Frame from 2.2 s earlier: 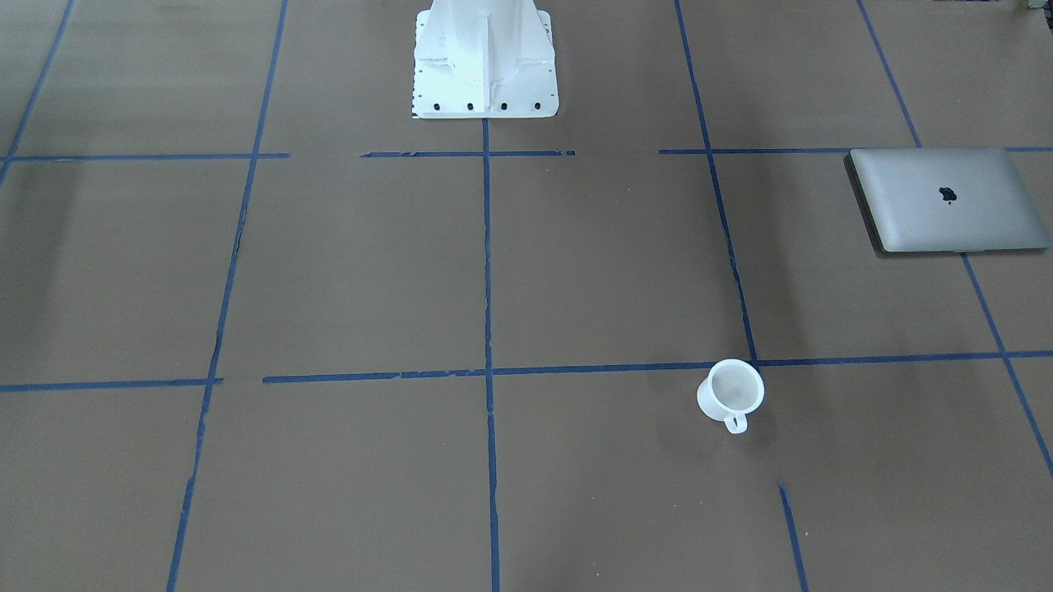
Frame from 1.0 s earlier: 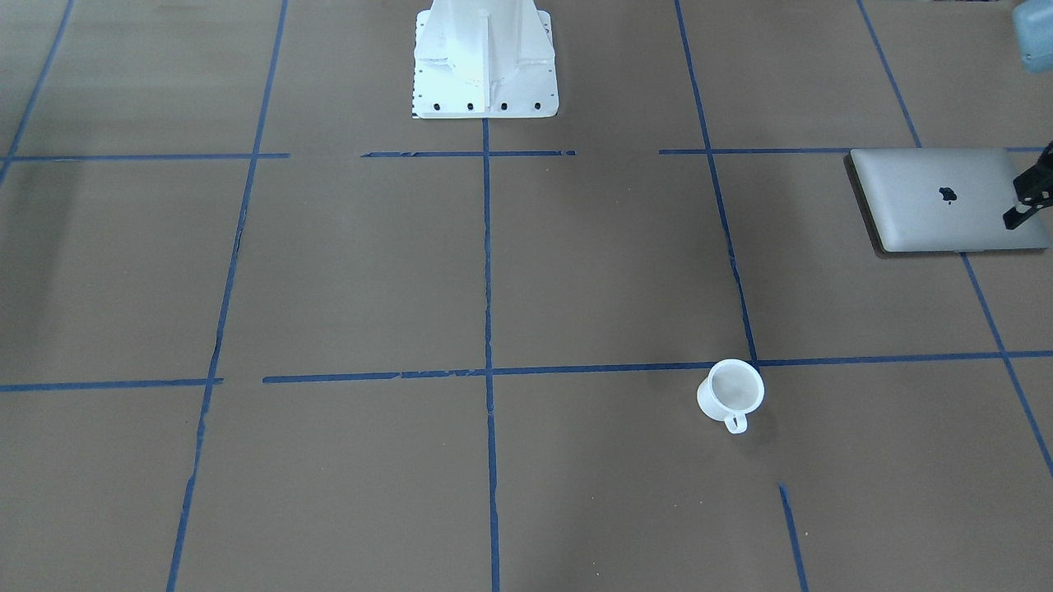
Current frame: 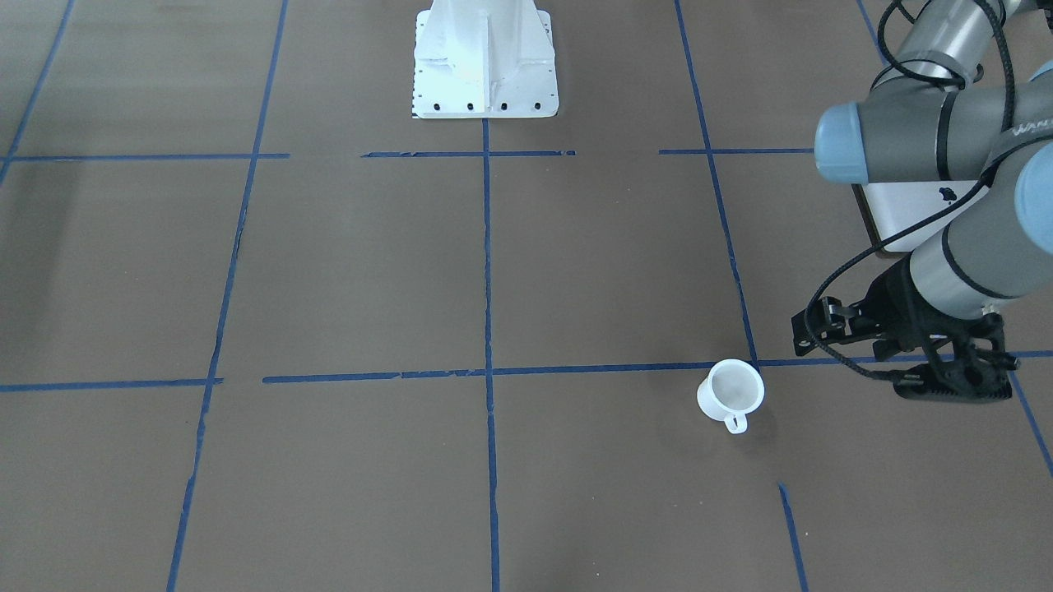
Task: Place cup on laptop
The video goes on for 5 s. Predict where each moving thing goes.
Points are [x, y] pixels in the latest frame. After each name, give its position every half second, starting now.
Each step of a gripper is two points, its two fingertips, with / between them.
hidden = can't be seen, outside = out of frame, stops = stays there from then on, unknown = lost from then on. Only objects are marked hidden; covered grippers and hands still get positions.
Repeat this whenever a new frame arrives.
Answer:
white cup with handle: [730, 393] [730, 393] [730, 393] [730, 393] [730, 393] [729, 382] [758, 383] [815, 328] [880, 245] [914, 211] [939, 193]
robot's left gripper: [874, 353]/[801, 347] [801, 407]/[732, 408] [775, 424]/[711, 424] [767, 425]/[706, 425] [748, 418]/[699, 418] [737, 420]/[717, 420] [758, 432]/[748, 433] [837, 380]/[825, 380] [899, 279]/[888, 278] [948, 208]/[938, 208] [967, 204]/[959, 204]

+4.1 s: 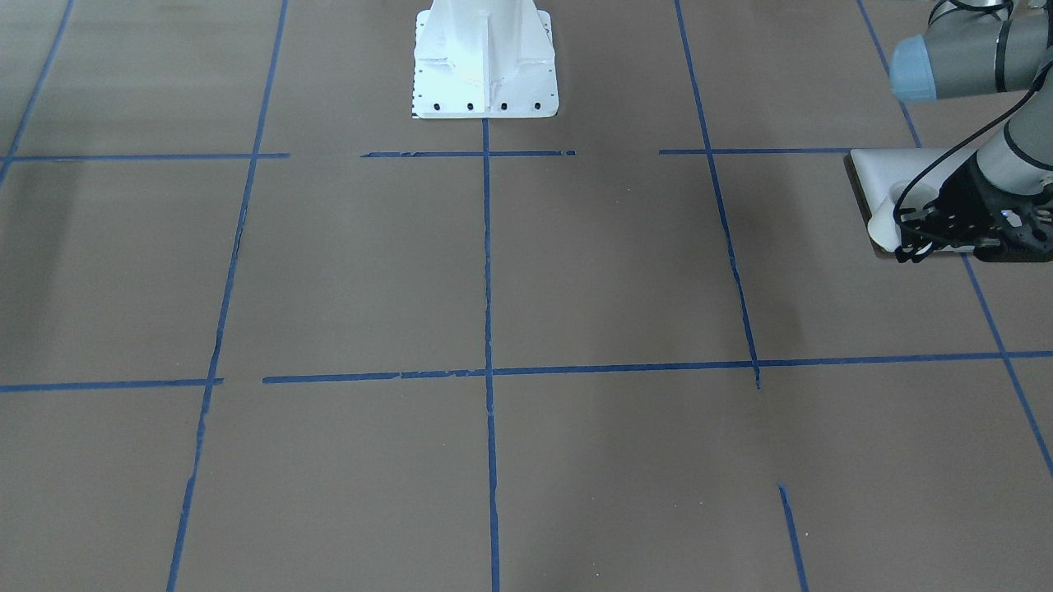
white cup with handle: [895, 225] [920, 207] [945, 188] [964, 174] stops
robot's left gripper: [911, 258]/[901, 258] [955, 202]/[945, 202] [969, 205]/[961, 205] [972, 207]/[964, 207] [983, 208]/[953, 207] [1003, 226]/[952, 223] outside/[1017, 271] outside outside outside outside

